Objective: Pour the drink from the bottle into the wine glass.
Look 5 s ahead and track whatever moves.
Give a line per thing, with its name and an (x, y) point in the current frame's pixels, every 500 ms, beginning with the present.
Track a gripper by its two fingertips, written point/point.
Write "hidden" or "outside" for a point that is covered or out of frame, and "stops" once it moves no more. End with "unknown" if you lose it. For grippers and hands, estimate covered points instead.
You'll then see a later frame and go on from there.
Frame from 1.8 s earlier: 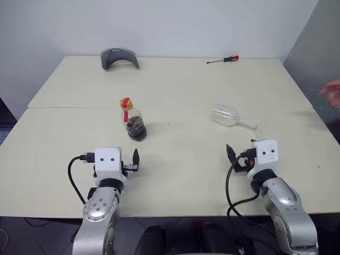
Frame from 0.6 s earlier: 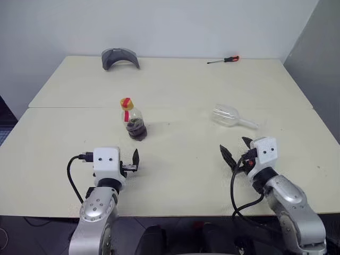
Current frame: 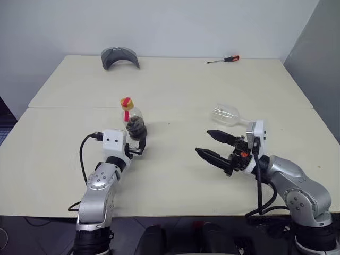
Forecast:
plastic bottle with dark drink: (134, 122) (135, 121) (135, 121) (135, 120) (136, 120) (139, 116) (158, 118) (169, 119) (171, 119) (172, 121) (173, 128)
yellow bottle cap with red tape: (126, 103) (128, 102) (127, 102) (129, 100) (130, 100) (132, 96) (155, 96) (167, 96) (170, 95) (170, 96) (168, 101)
left gripper: (114, 133)/(144, 133) (112, 126)/(142, 127) (115, 120)/(145, 121) (122, 109)/(150, 110) (126, 109)/(146, 109) (130, 105)/(148, 108) (153, 107)/(169, 112) (166, 108)/(181, 115) (169, 107)/(185, 113) (173, 109)/(187, 116) (181, 117)/(191, 126)
right gripper: (195, 148)/(206, 131) (191, 149)/(201, 132) (189, 149)/(199, 131) (188, 148)/(198, 130) (188, 147)/(198, 129) (178, 132)/(191, 113) (168, 111)/(182, 93) (162, 100)/(176, 83) (162, 97)/(171, 86) (162, 99)/(167, 90) (159, 107)/(160, 96)

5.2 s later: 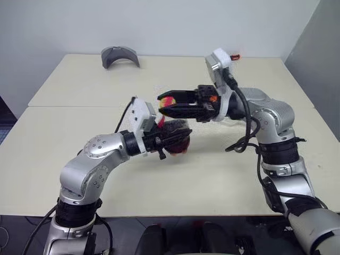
plastic bottle with dark drink: (174, 131) (162, 137) (160, 124) (161, 124) (162, 123) (165, 130) (167, 139) (165, 134) (163, 129) (161, 125) (162, 122)
yellow bottle cap with red tape: (167, 104) (157, 113) (156, 101) (157, 101) (159, 99) (161, 105) (163, 112) (160, 107) (158, 104) (157, 100) (157, 96)
left gripper: (184, 120)/(192, 130) (165, 126)/(177, 135) (160, 114)/(174, 121) (161, 114)/(175, 120) (162, 113)/(176, 120) (169, 120)/(180, 129) (177, 129)/(185, 140) (173, 124)/(182, 133) (168, 119)/(179, 127) (162, 114)/(176, 120) (162, 112)/(176, 117)
right gripper: (158, 110)/(157, 98) (164, 107)/(171, 87) (154, 105)/(168, 85) (148, 102)/(161, 86) (149, 99)/(156, 90) (153, 106)/(155, 97) (158, 116)/(157, 99) (157, 112)/(161, 88) (152, 105)/(162, 84) (148, 99)/(163, 79) (174, 97)/(187, 79)

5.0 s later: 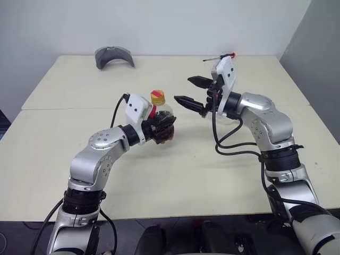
plastic bottle with dark drink: (162, 122) (162, 121) (161, 121) (161, 121) (160, 121) (161, 121) (161, 121) (161, 122) (161, 122) (163, 123) (162, 137)
left gripper: (162, 112)/(176, 117) (162, 112)/(176, 117) (160, 110)/(174, 116) (161, 110)/(175, 117) (160, 110)/(174, 117) (161, 111)/(175, 117) (161, 111)/(175, 117) (162, 112)/(176, 118) (162, 112)/(176, 118) (165, 114)/(178, 122) (168, 128)/(177, 137)
right gripper: (174, 97)/(187, 79) (158, 108)/(169, 88) (147, 104)/(159, 83) (149, 101)/(162, 81) (165, 98)/(177, 79) (176, 99)/(189, 82) (159, 103)/(170, 86) (148, 100)/(159, 83) (150, 94)/(155, 86) (153, 96)/(156, 88) (159, 90)/(160, 84)

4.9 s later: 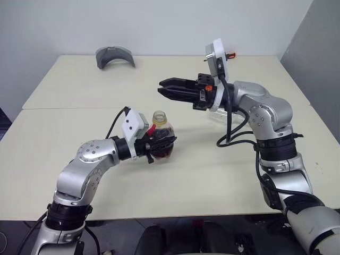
plastic bottle with dark drink: (162, 137) (163, 134) (132, 130) (88, 117) (78, 107) (84, 108) (87, 111) (88, 113) stops
left gripper: (167, 128)/(177, 138) (168, 125)/(178, 134) (130, 120)/(146, 125) (77, 109)/(98, 110) (66, 100)/(87, 100) (72, 100)/(93, 100) (75, 105)/(100, 105) (74, 111)/(105, 111) (71, 127)/(104, 127) (113, 135)/(137, 140) (162, 143)/(177, 161)
right gripper: (157, 90)/(159, 83) (164, 92)/(165, 86) (182, 127)/(183, 120) (156, 143)/(158, 135) (161, 130)/(168, 119) (160, 132)/(174, 115) (157, 131)/(173, 114) (154, 127)/(170, 111) (153, 126)/(169, 109) (169, 133)/(185, 116) (211, 137)/(229, 122)

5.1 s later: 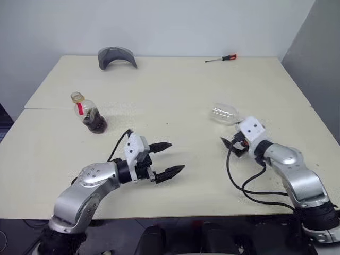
clear wine glass: (234, 118) (234, 118) (234, 117) (234, 116) (232, 113) (200, 97) (181, 91) (168, 99) (178, 106) (182, 108) (175, 102)
left gripper: (172, 145)/(185, 166) (181, 134)/(192, 154) (181, 132)/(193, 152) (180, 131)/(192, 150) (180, 130)/(192, 149) (174, 135)/(187, 155) (153, 136)/(170, 151) (132, 136)/(153, 146) (125, 135)/(148, 143) stops
right gripper: (220, 137)/(239, 123) (250, 130)/(267, 104) (244, 127)/(258, 103) (237, 125)/(250, 103) (238, 120)/(243, 114) (203, 106)/(208, 104) (180, 102)/(186, 99) (167, 109)/(173, 107) (176, 116)/(182, 114) (179, 119)/(186, 117) (172, 114)/(179, 111)

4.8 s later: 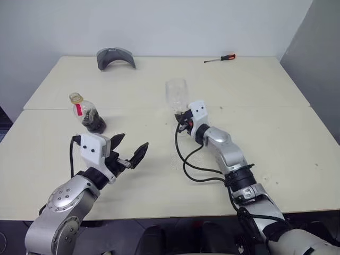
plastic bottle with dark drink: (88, 114) (88, 114) (88, 114) (89, 114) (89, 114) (88, 114) (89, 114) (89, 113) (90, 113) (99, 109) (114, 103)
clear wine glass: (178, 103) (172, 101) (171, 105) (171, 108) (171, 108) (171, 108) (171, 108) (171, 108) (171, 108) (172, 108) (173, 107)
left gripper: (125, 133)/(149, 142) (124, 134)/(148, 142) (125, 132)/(148, 140) (126, 131)/(149, 139) (101, 133)/(129, 137) (70, 131)/(104, 130) (68, 123)/(101, 122) (68, 117)/(100, 117) (77, 110)/(107, 110) (92, 103)/(117, 104) (107, 96)/(127, 99)
right gripper: (175, 114)/(182, 112) (167, 113)/(174, 110) (167, 121)/(176, 117) (168, 128)/(181, 121) (179, 139)/(192, 125) (188, 149)/(196, 128) (183, 146)/(194, 125) (181, 142)/(192, 121) (181, 140)/(192, 119) (182, 135)/(194, 115) (185, 129)/(197, 109)

